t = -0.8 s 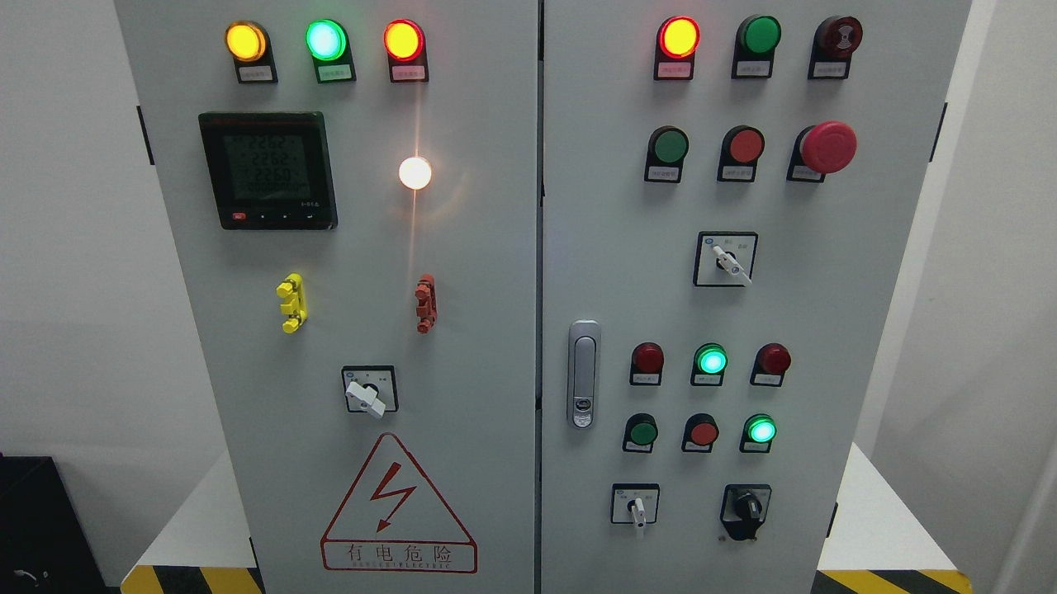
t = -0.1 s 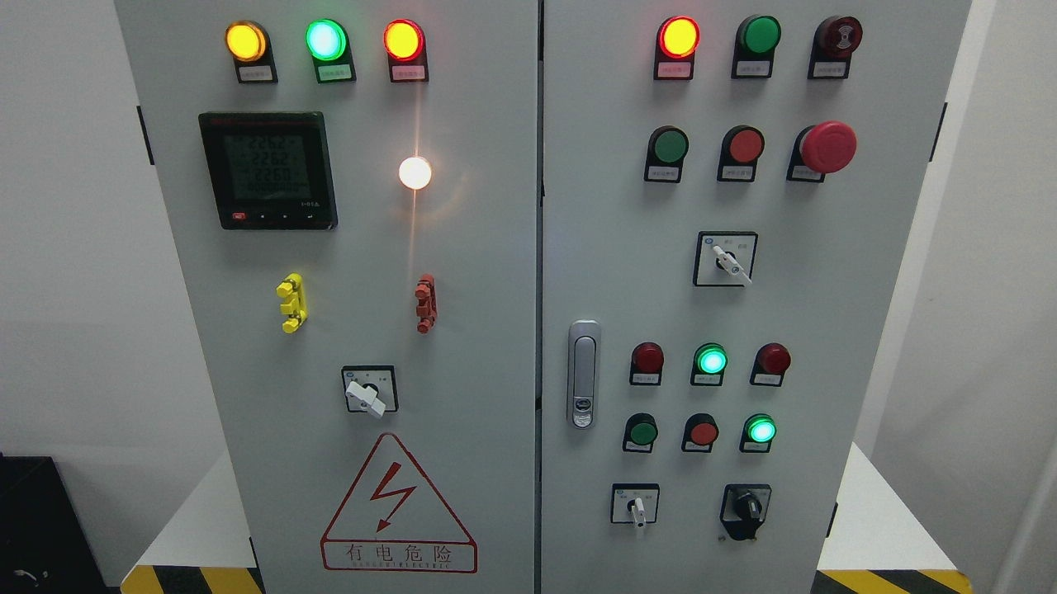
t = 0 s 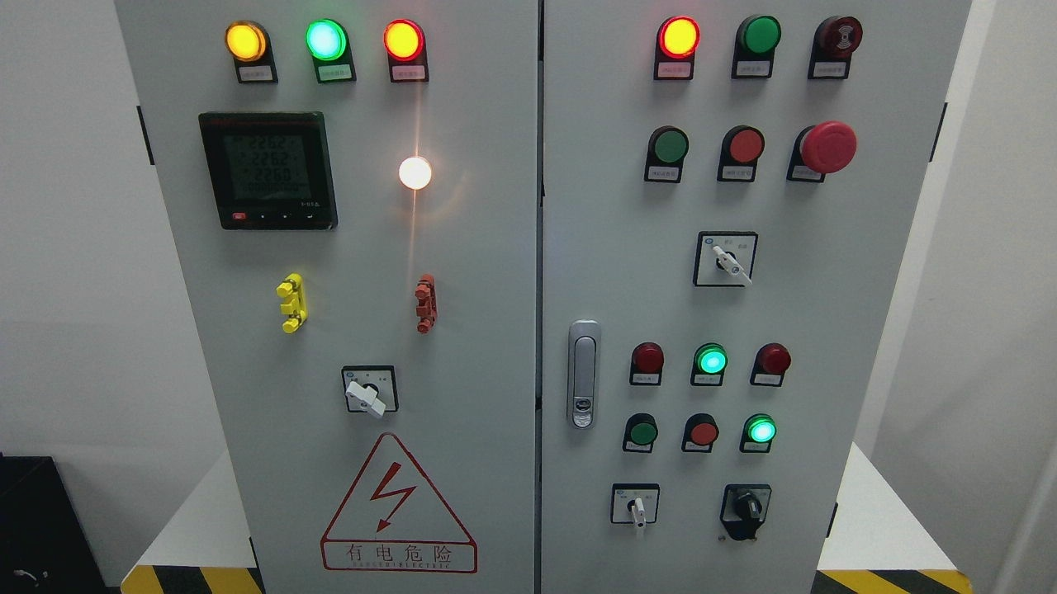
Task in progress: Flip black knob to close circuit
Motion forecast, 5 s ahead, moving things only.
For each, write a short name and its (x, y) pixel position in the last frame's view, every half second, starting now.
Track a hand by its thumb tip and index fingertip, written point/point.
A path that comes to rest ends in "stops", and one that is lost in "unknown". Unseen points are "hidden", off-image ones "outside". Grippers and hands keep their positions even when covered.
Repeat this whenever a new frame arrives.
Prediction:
five-fingered robot hand: outside outside outside outside outside outside outside (720, 587)/(786, 579) (724, 568)/(791, 562) (725, 544)/(793, 543) (724, 533)/(792, 533)

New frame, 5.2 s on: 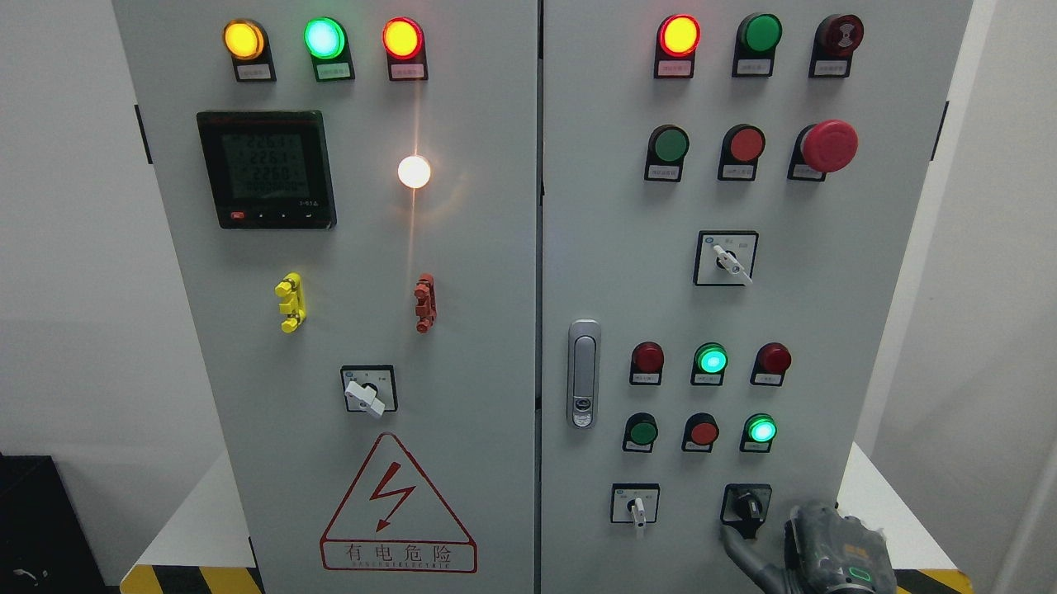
five-fingered robot hand: (725, 530)/(793, 530) (729, 521)/(798, 527) (733, 526)/(803, 529) (741, 531)/(811, 533) (751, 533)/(819, 528) (756, 531)/(822, 525) (752, 529)/(820, 525) (740, 529)/(809, 532) (733, 545)/(800, 551) (737, 559)/(801, 568) outside

